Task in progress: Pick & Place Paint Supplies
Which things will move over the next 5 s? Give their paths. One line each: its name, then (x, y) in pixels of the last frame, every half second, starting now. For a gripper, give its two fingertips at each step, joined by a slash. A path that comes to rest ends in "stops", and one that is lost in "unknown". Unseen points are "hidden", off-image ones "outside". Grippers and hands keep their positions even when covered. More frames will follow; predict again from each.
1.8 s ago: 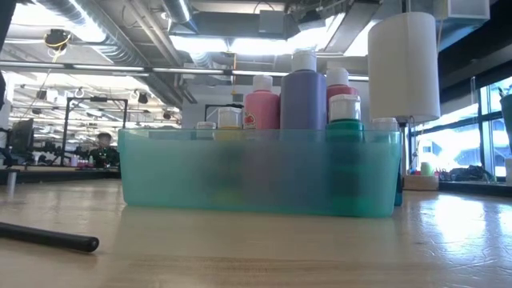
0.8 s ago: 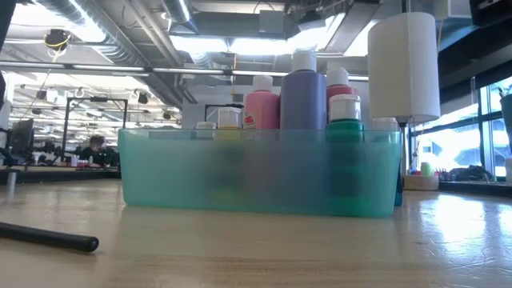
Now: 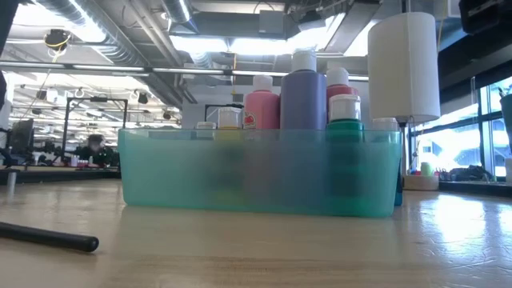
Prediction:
robot's right gripper: outside outside outside outside (506, 8)/(501, 11) outside outside outside/(510, 17) outside outside outside

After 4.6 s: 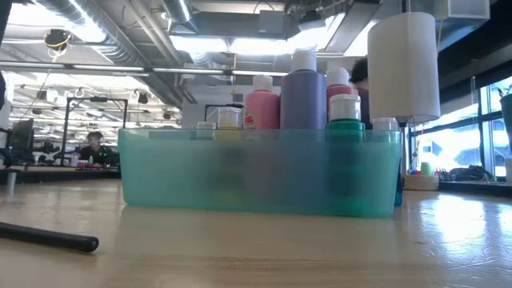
robot's right gripper: outside outside outside outside outside/(402, 1) (400, 17)/(392, 38) (390, 26)/(387, 45) (393, 15)/(394, 41) (407, 6)/(404, 39) outside/(400, 43) (426, 24)/(403, 62)

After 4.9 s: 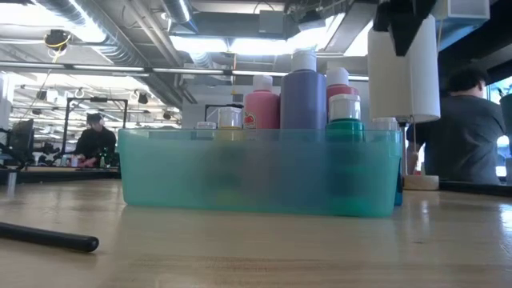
robot's right gripper: (418, 21)/(399, 56) (413, 63)/(391, 88) (398, 61)/(381, 87) (403, 75)/(383, 97) (398, 102)/(377, 118) (386, 118)/(368, 132) (390, 124)/(372, 135) (389, 125)/(372, 135) (387, 124)/(370, 134) (389, 125)/(371, 136) (392, 128)/(373, 139)

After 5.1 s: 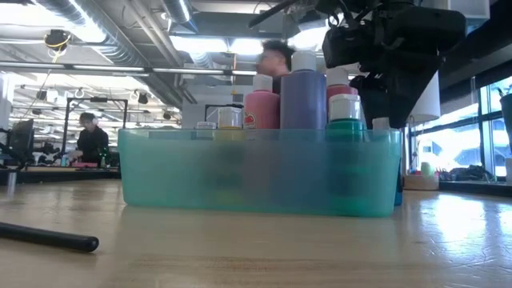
blue paint bottle: (386, 162) (386, 162) (386, 162) (385, 162) (399, 153) (413, 113) (383, 72) (366, 90) (362, 106) (358, 122) (355, 131)
robot's right gripper: (392, 128)/(373, 139) (388, 130)/(374, 138) (390, 139)/(377, 145) (387, 139)/(379, 143) (400, 136)/(394, 140) (418, 86)/(412, 96) (387, 41)/(383, 54) (367, 64)/(362, 75) (365, 91)/(359, 99) (356, 93)/(348, 101) (357, 107)/(348, 113)

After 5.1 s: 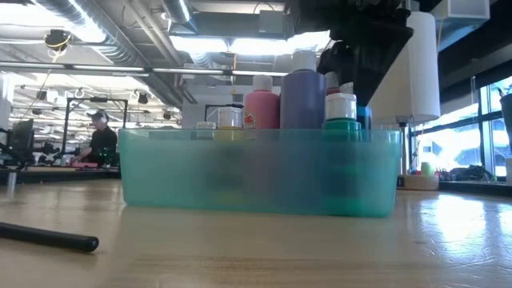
blue paint bottle: (354, 132) (353, 135) (354, 150) (356, 154) stops
robot's right gripper: (357, 107)/(348, 113) (356, 110)/(347, 117) (359, 107)/(346, 118) (359, 96)/(347, 109) (385, 82)/(371, 98) (422, 80)/(410, 94) (427, 78)/(416, 93) (421, 80)/(411, 94) (418, 79)/(408, 94) (413, 83)/(404, 96) (409, 85)/(400, 97)

